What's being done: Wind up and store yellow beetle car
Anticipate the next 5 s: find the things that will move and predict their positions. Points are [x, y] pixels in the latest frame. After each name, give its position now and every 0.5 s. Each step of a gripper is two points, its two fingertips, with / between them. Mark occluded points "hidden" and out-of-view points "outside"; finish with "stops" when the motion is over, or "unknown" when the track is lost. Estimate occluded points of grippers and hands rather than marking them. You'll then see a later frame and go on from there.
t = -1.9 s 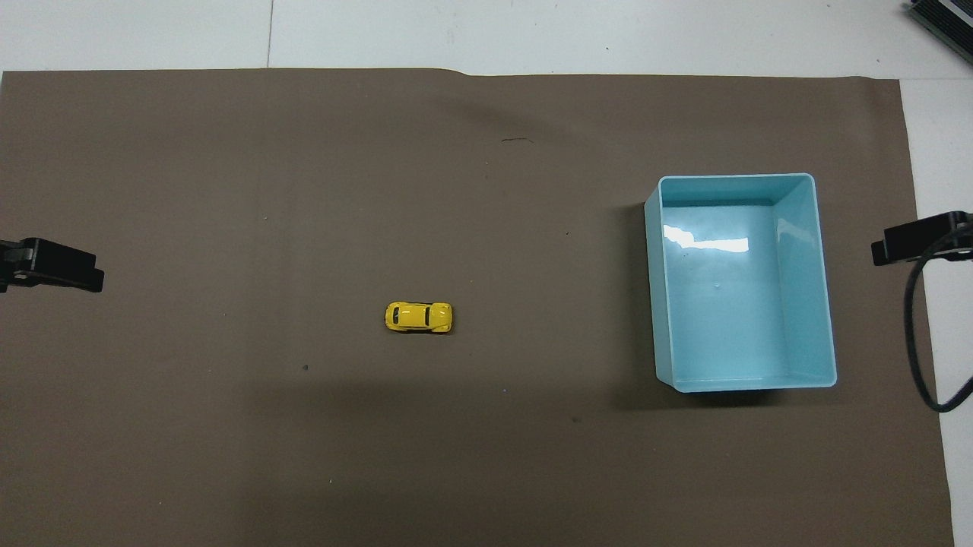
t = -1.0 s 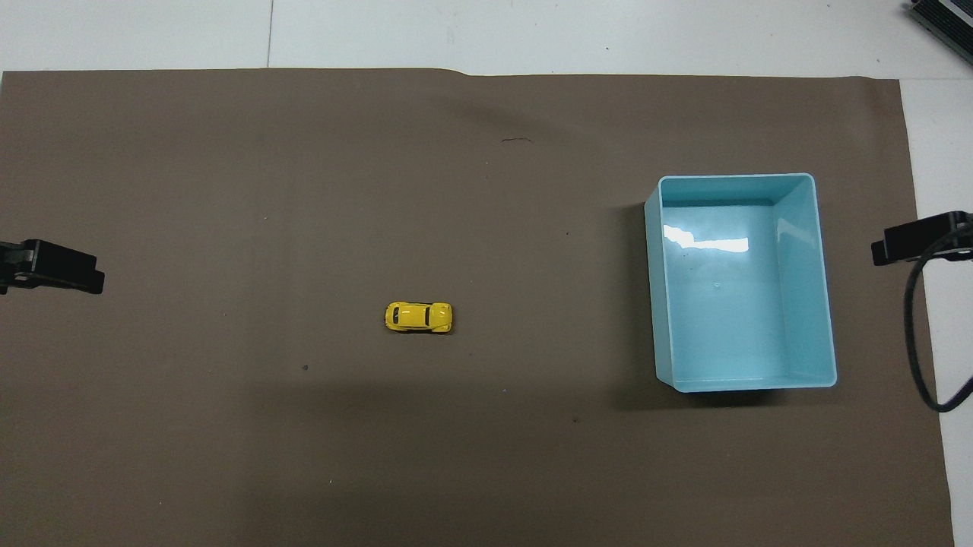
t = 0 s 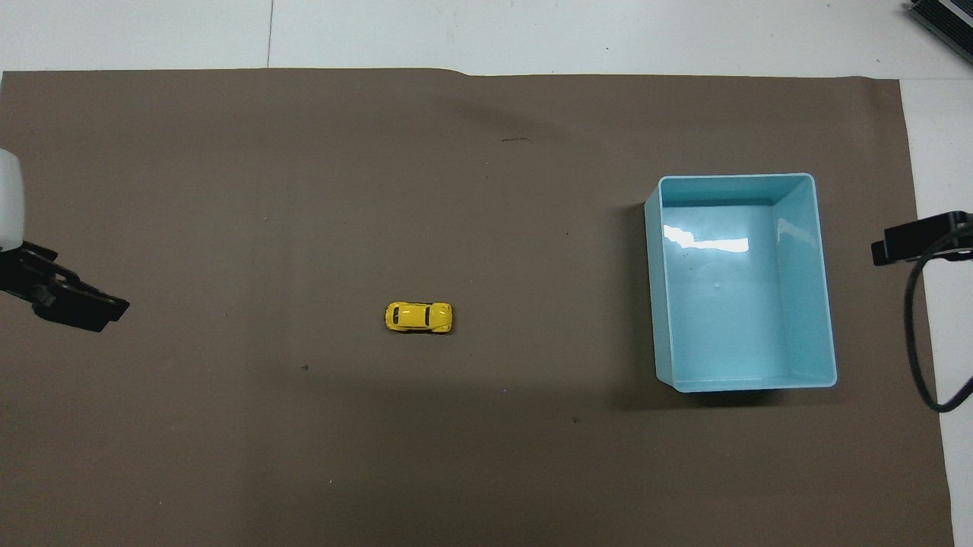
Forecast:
yellow beetle toy car: [420, 318] [420, 318] [420, 318] [420, 318] [420, 318] [420, 318] [419, 317] [412, 315] [395, 309] [367, 302] [340, 297]
robot's left gripper: [114, 308]/[46, 261] [125, 329]/[101, 250] [191, 330]/[190, 254] [298, 321]/[303, 254] [384, 330]/[388, 272] [420, 344]/[421, 289] [424, 340]/[424, 300] [420, 330]/[420, 305] [401, 324]/[401, 300] [370, 315]/[370, 291] [342, 309]/[342, 284]

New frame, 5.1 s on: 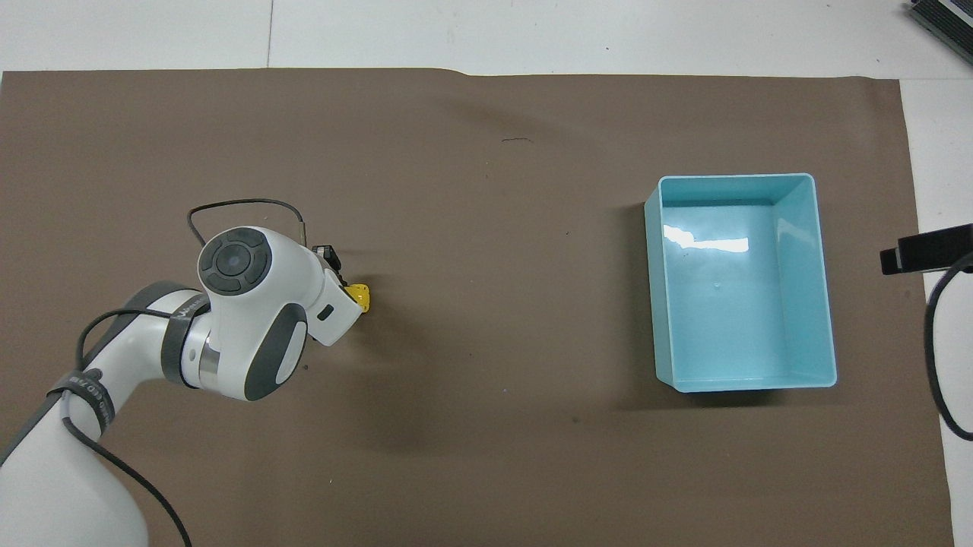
yellow beetle toy car: [338, 296] [312, 295] [307, 298] [447, 296] [603, 286] [614, 288] stops
robot's left gripper: [339, 308]/[339, 284] [314, 304]/[313, 280] [292, 314]/[292, 273] [261, 290]/[245, 234] [227, 251]/[179, 210] [164, 220]/[95, 204] [126, 228]/[47, 223] [106, 249]/[22, 244] stops
robot's right gripper: outside/[890, 262] outside/[890, 277] [920, 285]/[840, 322] [882, 273]/[827, 338] [828, 269]/[800, 348] [728, 262]/[714, 339] [655, 253]/[644, 321] [637, 255]/[626, 317] [623, 253]/[614, 309] [614, 260]/[606, 309] [611, 273]/[607, 298]

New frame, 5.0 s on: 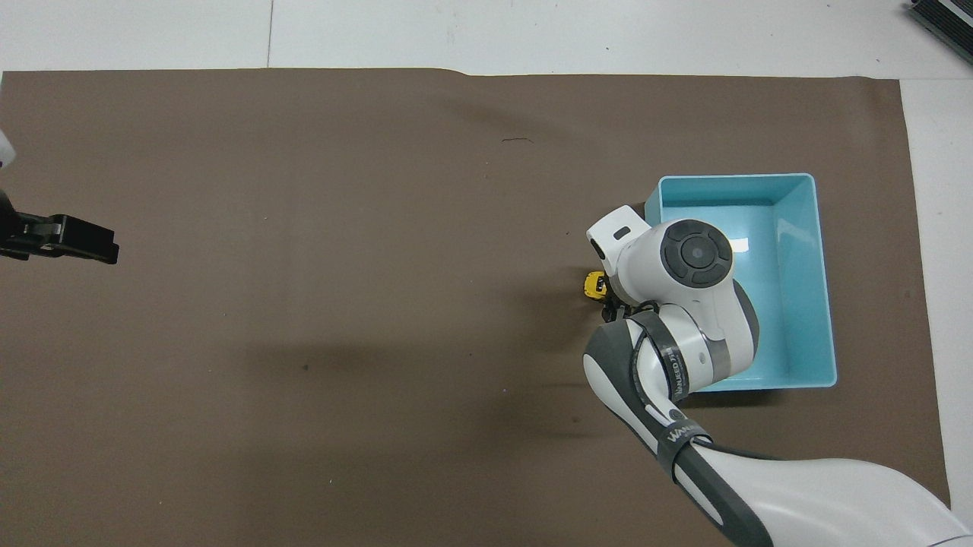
yellow beetle toy car: [617, 289] [603, 283] [599, 276] [633, 272] [733, 266] [748, 279] [735, 290] [725, 296] [718, 300] stops
robot's right gripper: [611, 272]/[607, 297] [601, 270]/[597, 295] [589, 255]/[585, 282] [619, 255]/[615, 284] [729, 240]/[731, 270] [742, 264]/[746, 293] [726, 272]/[730, 300] [715, 278]/[718, 304] [710, 284]/[714, 309] [710, 271]/[716, 318] [726, 244]/[733, 301]

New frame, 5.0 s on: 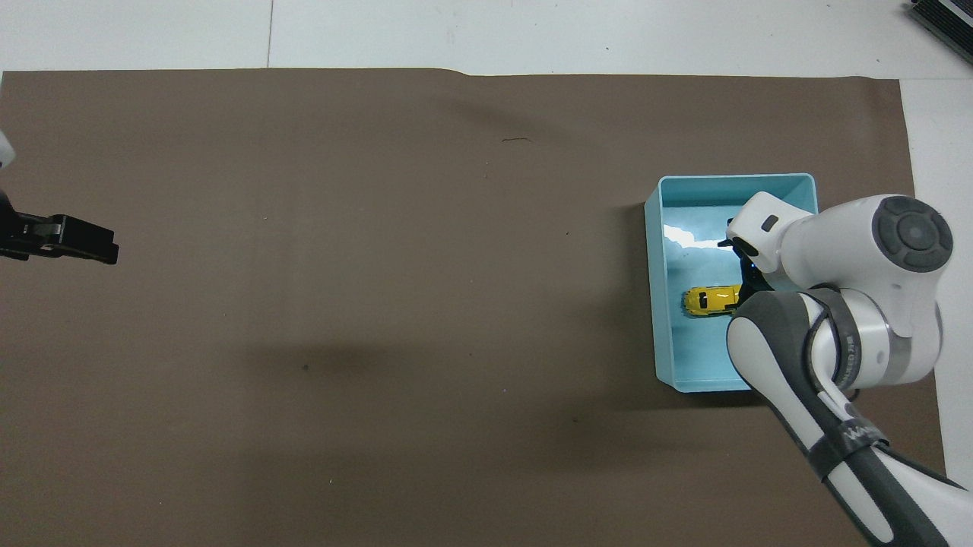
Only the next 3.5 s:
robot's right gripper: [725, 245]/[732, 302] [739, 226]/[741, 286] [764, 211]/[759, 276] [811, 203]/[791, 272] [859, 216]/[803, 267] [935, 241]/[853, 259] [948, 264]/[858, 251] [956, 266]/[864, 251]

